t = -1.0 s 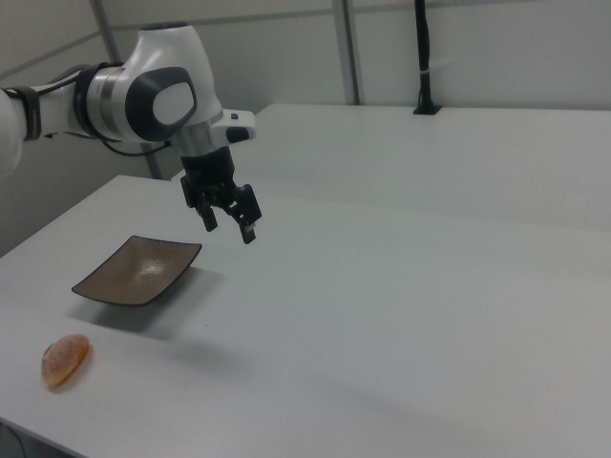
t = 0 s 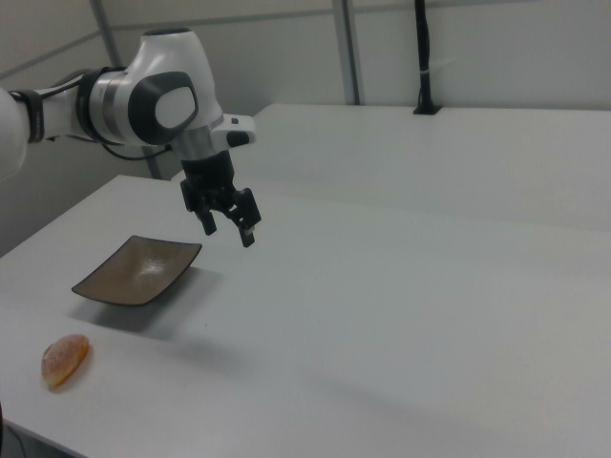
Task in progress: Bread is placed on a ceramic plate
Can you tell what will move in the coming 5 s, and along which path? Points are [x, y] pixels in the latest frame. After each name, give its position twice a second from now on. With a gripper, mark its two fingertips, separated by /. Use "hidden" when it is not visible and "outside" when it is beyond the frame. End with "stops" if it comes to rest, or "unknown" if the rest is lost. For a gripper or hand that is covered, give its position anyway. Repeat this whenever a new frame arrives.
bread roll: [65, 361] [65, 361] [65, 361] [65, 361] [65, 361] [65, 361] [64, 359] [61, 356] [88, 320] [116, 283] [133, 267]
gripper: [249, 245]/[214, 234] [231, 240]/[195, 232] [166, 258]/[127, 254] [110, 280]/[69, 279] [82, 305]/[40, 306] [73, 334]/[32, 334] [78, 352]/[41, 353] [69, 350]/[54, 350] [87, 295]/[76, 293] [120, 260]/[110, 257] [147, 266]/[132, 260]

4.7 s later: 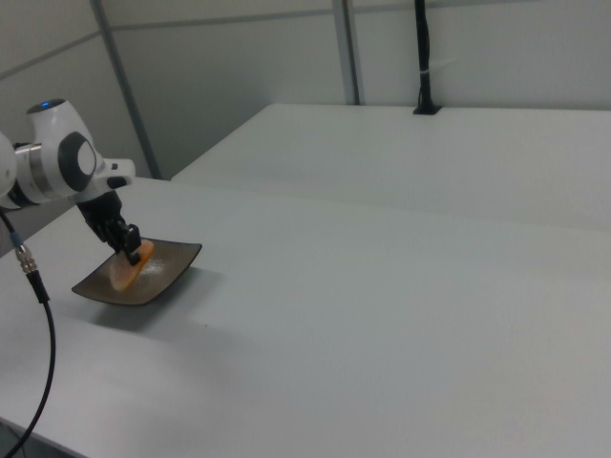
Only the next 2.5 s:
bread roll: [130, 265] [136, 269] [142, 273] stops
gripper: [137, 262]/[126, 258] [150, 263]/[126, 253] [151, 253]/[127, 243] [159, 246]/[130, 244] [189, 224]/[157, 222] [217, 223]/[184, 214]

